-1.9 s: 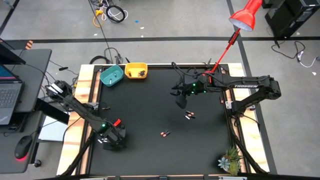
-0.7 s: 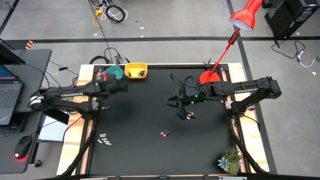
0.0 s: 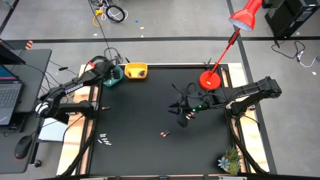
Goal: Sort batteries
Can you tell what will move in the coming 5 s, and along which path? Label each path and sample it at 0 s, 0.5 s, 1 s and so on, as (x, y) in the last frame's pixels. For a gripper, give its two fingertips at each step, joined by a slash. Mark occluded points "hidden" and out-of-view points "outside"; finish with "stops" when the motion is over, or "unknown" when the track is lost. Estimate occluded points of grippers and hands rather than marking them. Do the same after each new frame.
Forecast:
left gripper: (115, 77)/(114, 75) (115, 91)/(115, 88) (116, 105)/(116, 100) (114, 119)/(115, 114) (111, 131)/(113, 126) (108, 143)/(112, 139) (102, 145)/(104, 140) (102, 146)/(104, 141) (104, 147)/(106, 141) (106, 146)/(107, 141) (107, 145)/(108, 142)
right gripper: (167, 111)/(169, 106) (167, 105)/(168, 100) (167, 99)/(168, 94) (166, 93)/(167, 89) stops

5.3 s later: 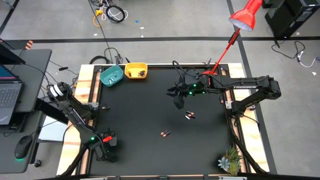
white battery: (187, 117) (187, 117) (187, 117) (187, 117) (187, 117) hidden hidden (187, 117) (187, 119) (187, 127) hidden
left gripper: (107, 145)/(108, 143) (110, 144)/(111, 142) (123, 125)/(125, 123) (120, 105)/(120, 103) (117, 85)/(115, 83) (119, 79)/(117, 76) (125, 81)/(122, 77) (131, 85)/(130, 81) (132, 87)/(130, 83) stops
right gripper: (166, 94)/(167, 90) (166, 94)/(167, 90) (165, 94)/(166, 90) (167, 100)/(168, 95) (169, 105)/(170, 100) (176, 110)/(177, 105) (185, 114)/(187, 109) (189, 115)/(190, 110) (189, 115)/(190, 111) (189, 116)/(190, 112) (188, 120)/(190, 116)

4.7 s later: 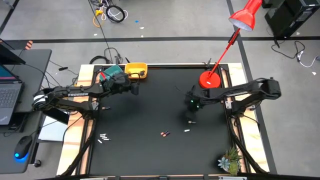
white battery: (187, 130) hidden hidden hidden hidden hidden (154, 75) (153, 72) (152, 68) hidden hidden
left gripper: (132, 87)/(130, 84) (133, 88)/(132, 84) (134, 89)/(133, 85) (137, 90)/(136, 86) (146, 92)/(145, 89) (147, 81)/(145, 78) (148, 72)/(146, 68) (150, 70)/(148, 67) (152, 68)/(151, 66) (143, 68)/(142, 66) (121, 74)/(120, 72)
right gripper: (189, 116)/(190, 112) (188, 122)/(190, 118) (188, 128)/(189, 124) (186, 130)/(186, 128) (178, 123)/(178, 120) (164, 98)/(165, 96) (154, 77)/(154, 75) (153, 74)/(154, 72) (153, 70)/(153, 68) (156, 73)/(157, 68) (157, 77)/(158, 72)

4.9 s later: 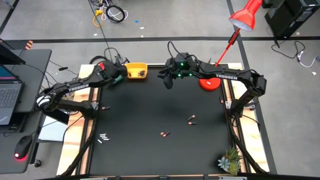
left gripper: (122, 73)/(121, 71) (117, 76)/(115, 74) (117, 77)/(114, 75) (128, 76)/(126, 72) (138, 76)/(136, 72) (146, 77)/(144, 73) stops
right gripper: (157, 76)/(158, 72) (157, 77)/(158, 72) (159, 82)/(160, 78) (184, 91)/(187, 87) (204, 97)/(207, 94) (217, 101)/(221, 99) (219, 100)/(223, 99) (218, 102)/(222, 99) (218, 103)/(222, 100) (217, 105)/(221, 101) (215, 105)/(219, 101)

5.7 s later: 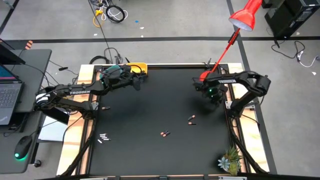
black and copper battery: hidden hidden hidden hidden hidden hidden (160, 78) (152, 75) (150, 74) stops
left gripper: (147, 77)/(146, 73) (147, 77)/(146, 73) (147, 77)/(146, 73) (147, 77)/(146, 73) (147, 77)/(146, 73) (148, 77)/(146, 73) (151, 86)/(149, 81) (151, 84)/(149, 78) (152, 79)/(149, 73) (152, 76)/(150, 72) (151, 75)/(150, 73)
right gripper: (213, 105)/(217, 102) (212, 106)/(215, 104) (212, 108)/(214, 105) (209, 108)/(211, 105) (206, 106)/(207, 103) (185, 99)/(186, 96) (163, 83)/(164, 81) (152, 77)/(152, 74) (150, 76)/(150, 73) stops

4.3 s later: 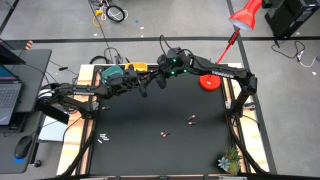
black and copper battery: (150, 73) (150, 74) hidden hidden hidden hidden hidden (137, 71) (137, 72) hidden hidden
black and copper battery: (191, 118) (191, 118) (191, 118) (191, 118) (191, 118) (191, 118) hidden hidden hidden hidden (166, 87)
left gripper: (153, 77)/(150, 71) (152, 76)/(150, 72) (147, 71)/(146, 69) (137, 71)/(134, 69) (137, 72)/(134, 69) (141, 74)/(138, 70) (146, 82)/(145, 77) (149, 89)/(149, 84) (149, 90)/(149, 85) (150, 89)/(150, 84) (159, 80)/(157, 72)
right gripper: (150, 75)/(150, 73) (150, 76)/(150, 72) (160, 74)/(162, 69) (169, 75)/(171, 71) (165, 80)/(168, 75) (176, 92)/(178, 88) (188, 110)/(188, 105) (193, 120)/(190, 116) (191, 117)/(189, 115) (186, 112)/(185, 109) (166, 88)/(166, 85)

